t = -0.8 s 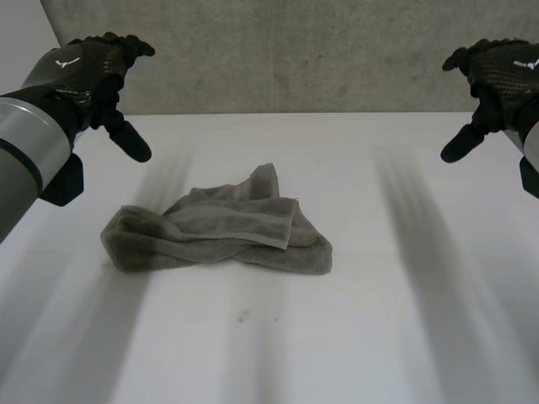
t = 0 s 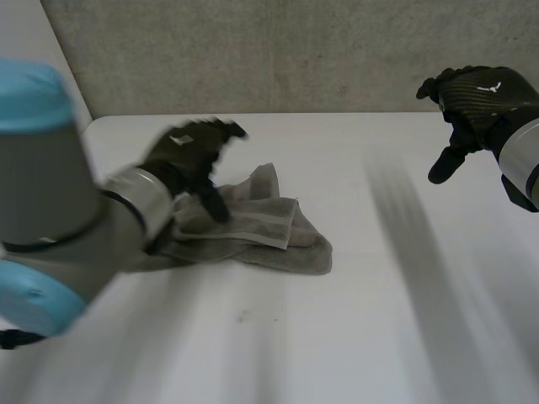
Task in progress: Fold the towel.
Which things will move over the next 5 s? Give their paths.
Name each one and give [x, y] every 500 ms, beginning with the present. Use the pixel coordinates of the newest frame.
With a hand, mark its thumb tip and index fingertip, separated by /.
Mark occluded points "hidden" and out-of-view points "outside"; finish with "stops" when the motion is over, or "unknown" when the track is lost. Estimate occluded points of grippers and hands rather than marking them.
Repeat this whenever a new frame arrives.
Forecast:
gray towel: [219, 229] [229, 224] [239, 220] [234, 230] [243, 237] [265, 245] [274, 252] [236, 67] [293, 208] [307, 242] [300, 138]
left robot hand: [223, 218]/[244, 135] [237, 202]/[253, 151] [251, 186]/[263, 168] [225, 200]/[238, 178] [199, 225]/[211, 202] [179, 259]/[189, 239] [167, 237]/[177, 217] [83, 22]/[96, 8] [155, 271]/[166, 257] [99, 279]/[113, 268] [93, 97]/[107, 85]
right robot hand: [434, 178]/[419, 96] [422, 207]/[405, 133] [410, 235]/[390, 169] [319, 248]/[308, 214] [323, 246]/[309, 224] [389, 258]/[362, 233] [413, 226]/[394, 207] [439, 44]/[426, 19] [432, 254]/[419, 233] [511, 270]/[490, 251] [512, 86]/[496, 73]

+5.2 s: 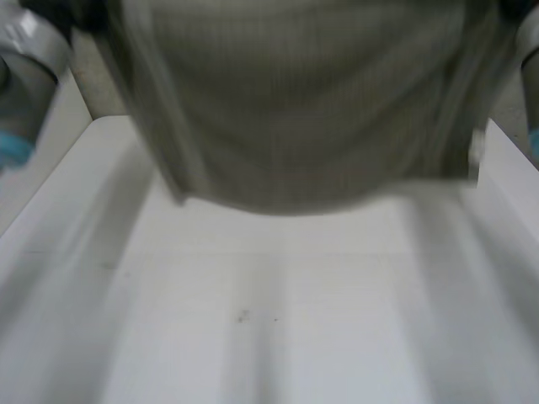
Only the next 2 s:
gray towel: [296, 97] [274, 126] [291, 249] [300, 237] [307, 226]
left robot hand: [91, 24]/[104, 12] [115, 136]/[125, 122] [93, 276]/[104, 266] [128, 221]/[138, 208] [156, 178]/[165, 162]
right robot hand: [512, 13]/[498, 3] [428, 151]/[412, 128] [477, 296]/[447, 276] [458, 245]/[437, 226] [443, 204]/[430, 185]

